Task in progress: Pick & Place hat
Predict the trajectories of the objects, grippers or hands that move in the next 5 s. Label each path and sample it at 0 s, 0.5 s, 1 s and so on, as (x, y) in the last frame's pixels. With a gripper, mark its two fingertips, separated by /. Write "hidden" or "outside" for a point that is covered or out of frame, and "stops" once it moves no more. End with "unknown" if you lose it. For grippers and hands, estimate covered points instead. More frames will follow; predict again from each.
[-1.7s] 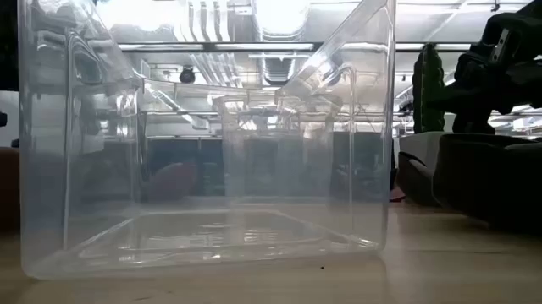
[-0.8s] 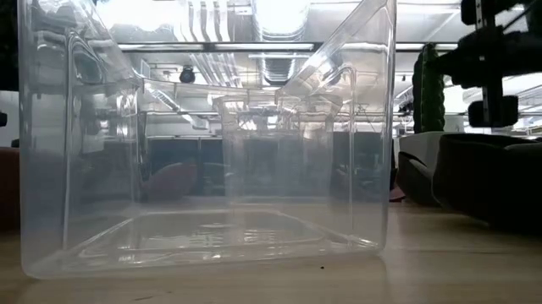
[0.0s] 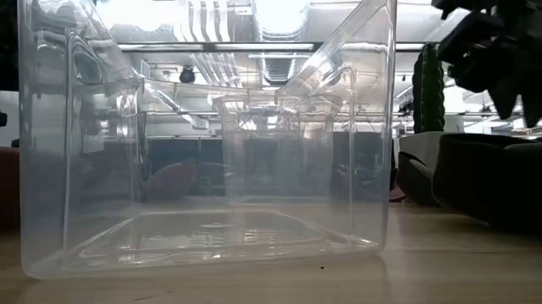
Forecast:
black cap: (457, 179) (457, 179) (456, 176) (455, 172) (453, 167) (387, 123) (304, 69) (221, 15) (203, 15) (200, 30) (197, 44)
clear plastic bin: (278, 150) (278, 150) (278, 150) (278, 150) (278, 150) (273, 150) (266, 150) (260, 150) stops
robot's right gripper: (516, 121)/(540, 128) outside outside (530, 187)/outside (511, 141)/(512, 141) (480, 32)/(480, 32) outside outside outside outside outside

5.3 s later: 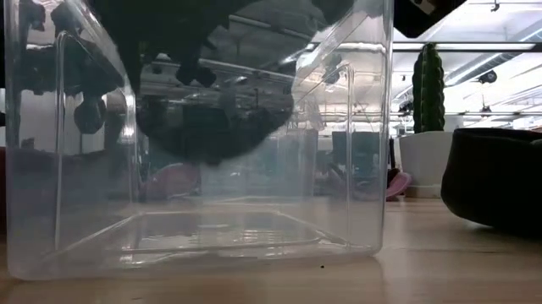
black cap: (207, 72) (215, 159) (216, 165) stops
black cap: (511, 181) (511, 181) (511, 181) (511, 181) (511, 181) (511, 181) (511, 181) (507, 170) (493, 130) (479, 89) (464, 61)
robot's right gripper: (286, 1)/(331, 36) outside outside outside outside outside outside outside outside outside outside

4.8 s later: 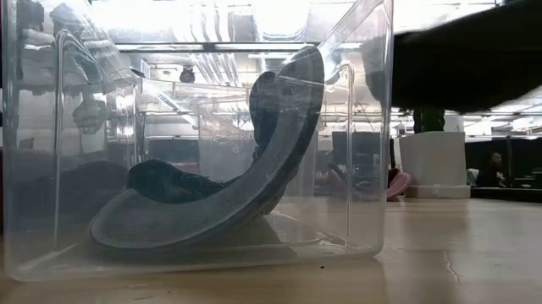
black cap: (464, 61) hidden hidden hidden hidden (252, 2) (228, 6) (208, 15) (194, 30) (193, 46) (209, 59)

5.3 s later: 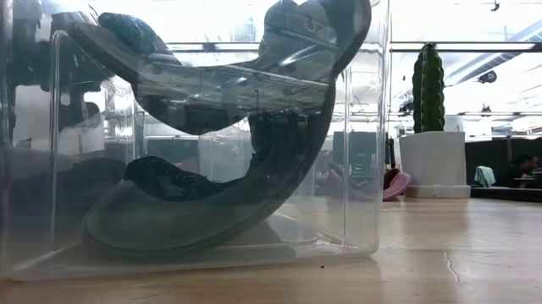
dark red cap: (10, 187) (10, 187) (10, 187) (10, 187) (10, 187) (10, 183) (11, 173) (15, 148) (38, 104) (83, 72) (131, 32)
robot's left gripper: (116, 66)/(114, 53) (87, 51)/(87, 25) (10, 53)/(23, 29) outside outside outside outside outside outside (14, 36)/(15, 35) (70, 11)/(70, 11)
robot's right gripper: outside outside outside/(284, 8) outside/(283, 13) outside/(284, 4) outside/(283, 1) outside/(283, 1) outside/(283, 2) outside/(283, 2) outside/(282, 2) outside

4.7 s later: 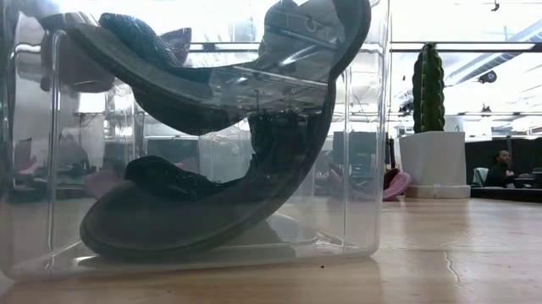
dark red cap: (106, 55) (148, 17) (174, 1) (185, 0) (190, 0) hidden hidden hidden (244, 57) (250, 72) hidden
robot's left gripper: (39, 27)/(39, 27) outside outside outside outside outside outside outside outside stops
robot's right gripper: outside outside outside outside outside outside outside outside (265, 31)/(265, 31) (297, 56)/(298, 56) (301, 76)/(302, 76)

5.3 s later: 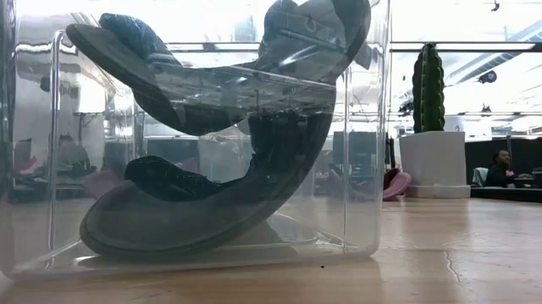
dark red cap: (267, 118) (267, 139) (267, 160) (267, 167) (267, 171) stops
robot's right gripper: (296, 85)/(296, 85) (289, 90)/(304, 98) (272, 63)/(300, 81) (284, 55)/(303, 67) (295, 27)/(295, 27) (361, 45)/(361, 45) (398, 98)/(402, 101) (402, 130)/(425, 146) (408, 153)/(430, 167) (403, 163)/(423, 178) (395, 168)/(413, 184)

